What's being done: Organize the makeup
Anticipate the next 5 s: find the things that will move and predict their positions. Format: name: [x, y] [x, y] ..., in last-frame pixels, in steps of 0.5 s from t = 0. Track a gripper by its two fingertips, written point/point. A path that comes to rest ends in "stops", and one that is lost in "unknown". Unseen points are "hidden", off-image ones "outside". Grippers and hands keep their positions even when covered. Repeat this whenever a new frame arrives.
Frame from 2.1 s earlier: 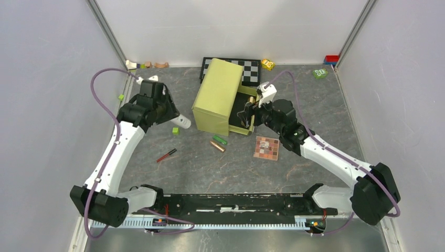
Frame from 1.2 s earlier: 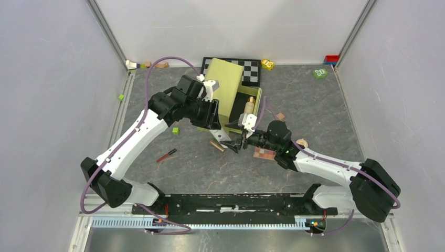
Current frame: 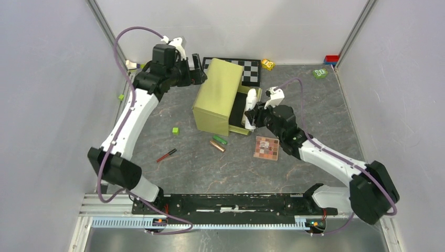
white bottle: [250, 109] [244, 105] [244, 107] [236, 110] stops
robot's left gripper: [186, 79]/[206, 77] [189, 91]/[207, 91] [191, 90]/[208, 90] [192, 90]/[209, 91] [192, 90]/[209, 91] [194, 92]/[210, 92] [196, 91]/[211, 92] stops
robot's right gripper: [247, 111]/[253, 110] [241, 106]/[248, 107] [241, 107]/[249, 109] [243, 103]/[253, 105] [245, 87]/[253, 87] [244, 91]/[252, 91] [248, 95]/[253, 95] [250, 96]/[252, 96] [248, 102]/[251, 101] [247, 105]/[250, 104] [244, 98]/[250, 97]

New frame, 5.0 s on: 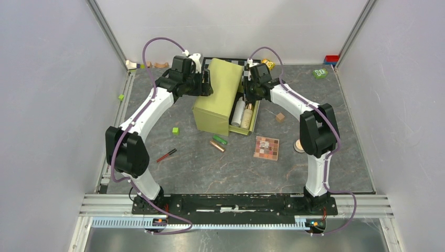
robot's left gripper: [199, 91]/[212, 91] [199, 91]/[212, 91] [199, 91]/[213, 91] [199, 91]/[213, 91] [199, 91]/[213, 91] [198, 90]/[212, 91] [179, 86]/[199, 86] [161, 110]/[181, 105] [163, 112]/[182, 107] [157, 118]/[175, 109] [155, 116]/[173, 107]
robot's right gripper: [244, 98]/[250, 98] [240, 94]/[246, 94] [241, 97]/[245, 97] [240, 100]/[242, 100] [243, 104]/[245, 104] [254, 100]/[260, 99] [274, 112]/[294, 109] [271, 124]/[291, 120] [263, 131]/[279, 127] [236, 150]/[246, 140] [226, 160]/[236, 147]

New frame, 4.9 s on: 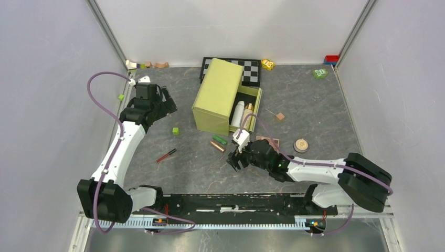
gold lipstick tube: [218, 146] [218, 146] [218, 146] [218, 146] [216, 149] [224, 140] [238, 120] [242, 110] hidden [232, 117] [232, 117]
robot's left gripper: [155, 115]/[173, 106] [153, 118]/[172, 110] [152, 118]/[171, 109] [152, 117]/[170, 109] [152, 117]/[170, 109] [154, 109]/[172, 100] [166, 92]/[184, 85] [170, 97]/[187, 92] stops
robot's right gripper: [227, 159]/[236, 147] [223, 158]/[232, 146] [220, 158]/[228, 148] [215, 156]/[223, 147] [215, 151]/[217, 149] [221, 148]/[223, 145] [247, 126]/[250, 125] [237, 111]/[240, 111] [233, 113]/[241, 114] [244, 137]/[252, 134] [231, 151]/[241, 142]

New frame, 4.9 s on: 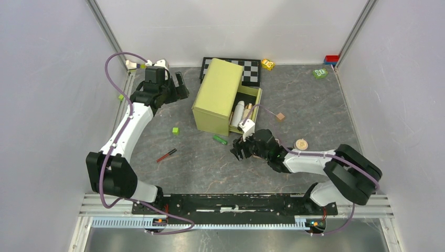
green tube: [220, 140] [220, 140] [220, 140] [232, 140] [242, 135] [239, 108] hidden hidden hidden hidden hidden
robot's left gripper: [170, 97]/[188, 92] [170, 97]/[188, 92] [171, 98]/[188, 92] [171, 98]/[188, 92] [171, 98]/[189, 93] [168, 106]/[186, 101] [166, 106]/[185, 100] [158, 119]/[177, 113] [160, 136]/[178, 127] [160, 153]/[174, 140] [162, 165]/[168, 148]
robot's right gripper: [231, 149]/[241, 141] [226, 152]/[234, 143] [219, 146]/[225, 139] [225, 148]/[227, 146] [247, 139]/[249, 137] [238, 108]/[241, 108] [231, 114]/[240, 114] [248, 119]/[258, 118] [258, 134]/[268, 133] stops

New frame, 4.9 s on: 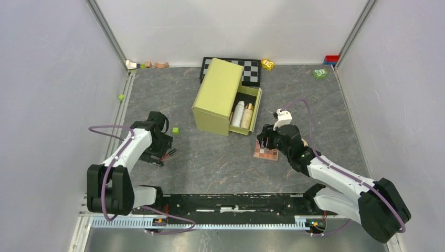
red lip gloss with black cap: [166, 155] [166, 155] [166, 155] [167, 156] [168, 159] [158, 123] [230, 94] [237, 106] [235, 111] [233, 115] [230, 116]
robot's left gripper: [162, 165]/[169, 148] [160, 164]/[164, 147] [160, 165]/[163, 149] [160, 165]/[162, 156] [161, 159]/[161, 159] [148, 117]/[148, 117] [233, 83]/[233, 83] [247, 103]/[247, 103] [241, 102]/[241, 102] [238, 104]/[240, 105] [235, 106]/[241, 109]
robot's right gripper: [258, 136]/[268, 134] [258, 137]/[269, 135] [259, 138]/[270, 136] [259, 137]/[270, 135] [259, 137]/[271, 135] [266, 134]/[278, 132] [277, 128]/[290, 128] [285, 129]/[299, 130] stops

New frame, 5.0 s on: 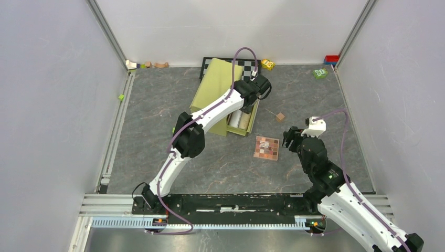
white bottle: [236, 114] [236, 114] [236, 114] [236, 114] [236, 114] [236, 114] [238, 117] [244, 128] [245, 131] [246, 135] [246, 136]
beige bottle with gold cap: [245, 117] [245, 117] [245, 117] [245, 117] [245, 117] [246, 117] [247, 120] [252, 133] [253, 136] [254, 140] [254, 141]
red lip gloss with black cap: [230, 116] [230, 115] [230, 115] [230, 115] [230, 115] [230, 115] [232, 117] [238, 125] [239, 128] [240, 131] [241, 132]
round powder compact: hidden hidden [301, 145] [301, 145] [301, 145] [300, 143] [298, 141] [295, 135] [282, 129] [269, 122] hidden
yellow-green drawer box: [225, 97] [225, 97] [225, 97] [225, 97] [225, 97] [225, 97] [228, 100] [235, 108] [236, 111] [237, 114] [237, 115]
robot's left gripper: [235, 106]/[241, 109] [246, 94]/[254, 98] [205, 84]/[216, 86] [186, 90]/[197, 89] [196, 91]/[209, 90] [204, 77]/[220, 76] [215, 68]/[228, 69] [231, 81]/[242, 85] [211, 81]/[228, 85] [194, 86]/[213, 89] [193, 86]/[212, 89]
robot's right gripper: [284, 132]/[299, 133] [283, 137]/[299, 139] [293, 136]/[313, 140] [294, 143]/[312, 148] [295, 144]/[308, 147] [294, 141]/[307, 143] [294, 139]/[307, 141] [288, 132]/[301, 133] [267, 118]/[278, 116] [257, 118]/[269, 115] [254, 117]/[265, 115]

